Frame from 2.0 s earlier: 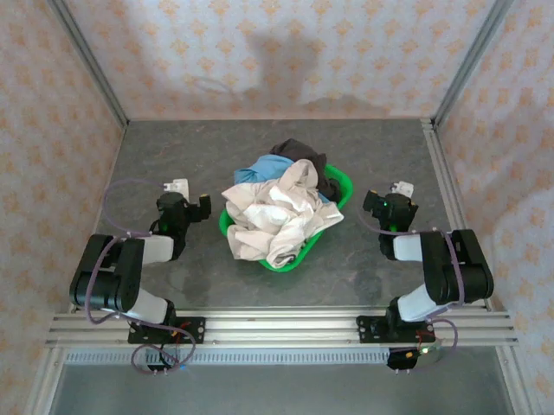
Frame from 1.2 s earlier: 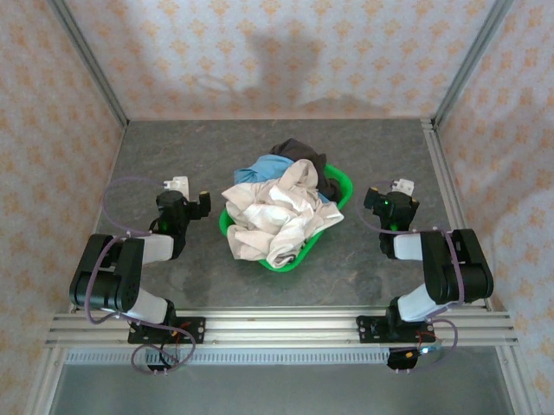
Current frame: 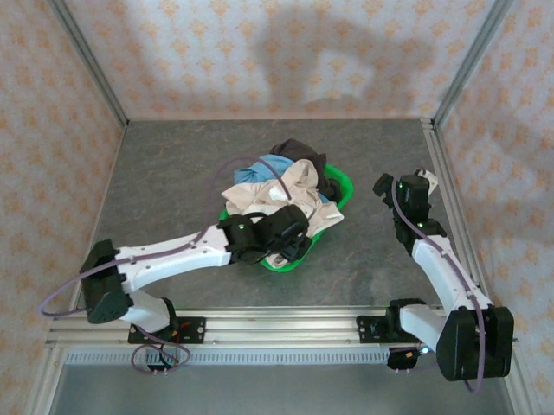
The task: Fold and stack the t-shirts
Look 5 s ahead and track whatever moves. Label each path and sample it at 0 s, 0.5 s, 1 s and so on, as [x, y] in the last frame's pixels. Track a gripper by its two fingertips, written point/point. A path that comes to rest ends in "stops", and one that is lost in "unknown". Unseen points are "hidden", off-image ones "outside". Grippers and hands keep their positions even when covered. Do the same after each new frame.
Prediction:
green laundry basket: [286, 216] [286, 216] [273, 207] [167, 168] [153, 155] [149, 151] stops
white t-shirt with robot print: [281, 218] [281, 218] [268, 208] [166, 172] [155, 158] [150, 155] [150, 155] [154, 154] [178, 146] [213, 129] [254, 148]
beige t-shirt: [276, 208] [276, 208] [264, 200] [158, 165] [147, 152] [143, 149] stops
blue t-shirt: [273, 177] [273, 177] [261, 169] [142, 150] [130, 134] [126, 131] stops
black t-shirt: [306, 167] [306, 167] [294, 160] [165, 129] [157, 116] [154, 112] stops
robot's left gripper: [286, 227]/[304, 240] [309, 239]/[322, 249] [294, 233]/[295, 233] [207, 177]/[208, 177] [188, 162]/[188, 162] [180, 149]/[191, 151] [128, 146]/[159, 136] [159, 147]/[159, 147] [155, 103]/[155, 103] [141, 93]/[142, 93] [257, 61]/[257, 61]
robot's right gripper: [387, 181]/[412, 199] [387, 188]/[412, 207] [387, 188]/[413, 207] [390, 191]/[415, 210] [391, 192]/[416, 211] [391, 192]/[416, 211] [381, 190]/[406, 207] [378, 190]/[404, 206] [362, 190]/[386, 203] [363, 190]/[386, 203] [365, 184]/[388, 197]

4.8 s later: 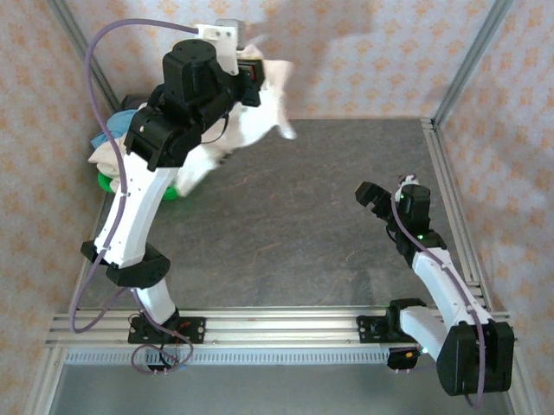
white t-shirt with robot print: [234, 119] [286, 190] [284, 193] [283, 195] [294, 198] [299, 202] [295, 206] [290, 209] [285, 209] stops
robot's left gripper: [254, 61]/[254, 61] [212, 98]/[233, 92] [206, 177]/[236, 173] [224, 183]/[241, 182] [226, 178]/[226, 178] [181, 207]/[205, 198] [221, 177]/[250, 174] [247, 169]/[256, 170] [224, 179]/[224, 179] [219, 176]/[229, 174] [210, 166]/[224, 163]
robot's right gripper: [362, 187]/[385, 200] [365, 186]/[388, 200] [341, 216]/[368, 226] [352, 220]/[371, 226] [370, 207]/[370, 207] [372, 152]/[389, 160] [361, 224]/[382, 233] [364, 229]/[382, 237] [374, 204]/[374, 204] [357, 209]/[372, 216] [363, 203]/[363, 203]

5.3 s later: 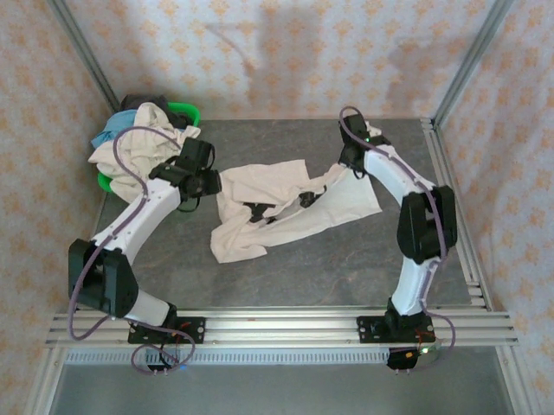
white t-shirt with robot print: [288, 204] [293, 198] [293, 198] [296, 198] [304, 196] [302, 208] [301, 211] [302, 210] [283, 177] [304, 124] [288, 164]
robot's left gripper: [198, 186]/[213, 183] [212, 231]/[232, 230] [231, 224]/[249, 224] [238, 218]/[238, 218] [213, 198]/[213, 198] [197, 224]/[212, 220] [203, 223]/[226, 220] [225, 229]/[225, 229] [196, 135]/[196, 135] [207, 62]/[207, 62] [194, 128]/[194, 128]
robot's right gripper: [359, 162]/[359, 162] [368, 199]/[387, 207] [364, 199]/[378, 207] [375, 204]/[376, 204] [402, 188]/[402, 188] [404, 207]/[404, 207] [403, 208]/[403, 208] [401, 209]/[401, 209] [406, 152]/[406, 152] [413, 90]/[413, 90] [414, 153]/[414, 153]

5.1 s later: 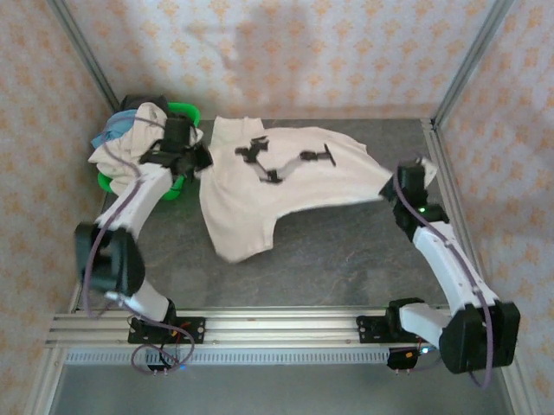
white t-shirt with robot print: [282, 176] [299, 192] [302, 194] [295, 203] [289, 206] [287, 207] [287, 207] [287, 207] [290, 193] [291, 188] [292, 184]
robot's left gripper: [202, 158]/[206, 157] [204, 201]/[224, 197] [221, 228]/[240, 226] [210, 253]/[230, 249] [201, 254]/[223, 249] [211, 282]/[233, 283] [229, 300]/[245, 303] [241, 294]/[241, 294] [225, 236]/[225, 236] [227, 187]/[227, 187] [234, 172]/[236, 172]
robot's right gripper: [402, 184]/[402, 184] [396, 211]/[405, 217] [376, 197]/[391, 207] [367, 200]/[383, 211] [387, 226]/[404, 243] [400, 244]/[411, 259] [399, 244]/[410, 259] [398, 244]/[401, 249] [405, 229]/[405, 229] [399, 203]/[399, 203] [393, 196]/[394, 196]

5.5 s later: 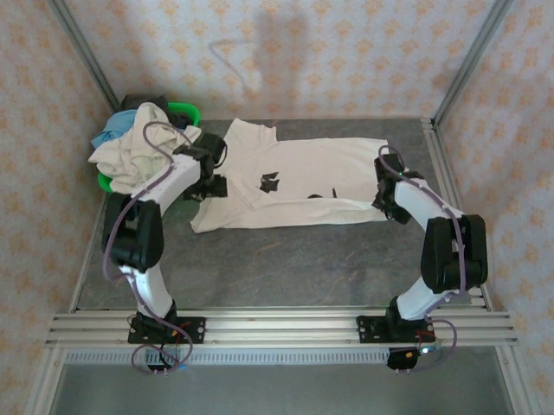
white t-shirt with robot print: [293, 179] [292, 181] [291, 188] [289, 199] [291, 199] [296, 198] stops
robot's left gripper: [195, 195]/[218, 194] [209, 213]/[213, 213] [205, 224]/[205, 224] [183, 226]/[200, 221] [210, 204]/[225, 201] [203, 208]/[212, 205] [202, 209]/[214, 206] [229, 200]/[243, 199] [249, 218]/[255, 218] [248, 216]/[257, 215] [251, 224]/[258, 222]
robot's right gripper: [386, 206]/[403, 215] [382, 214]/[395, 222] [385, 223]/[395, 231] [393, 218]/[405, 228] [384, 214]/[388, 218] [407, 209]/[407, 209] [401, 215]/[410, 220] [389, 224]/[402, 232] [385, 222]/[398, 230] stops

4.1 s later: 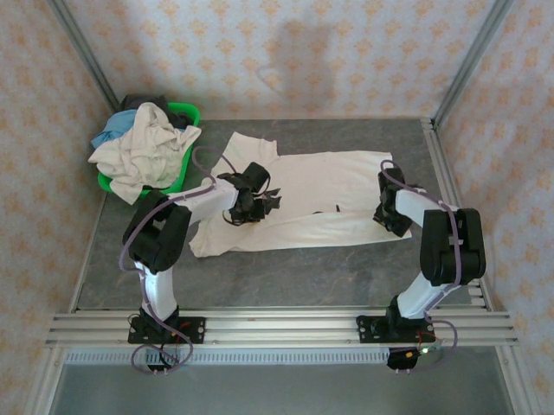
robot's left gripper: [251, 218]/[254, 218] [243, 218]/[256, 216] [254, 223]/[256, 223] [264, 197]/[264, 197] [269, 185]/[280, 186] [205, 198]/[236, 193] [183, 254]/[205, 246] [200, 245]/[200, 245] [190, 240]/[190, 240] [179, 220]/[197, 213] [237, 188]/[252, 186]
robot's right gripper: [386, 222]/[398, 230] [385, 222]/[398, 230] [384, 222]/[397, 230] [384, 220]/[396, 229] [382, 219]/[395, 228] [326, 206]/[346, 209] [277, 197]/[298, 194] [270, 200]/[290, 193] [292, 195]/[299, 193] [309, 199]/[321, 198] [324, 209]/[340, 210]

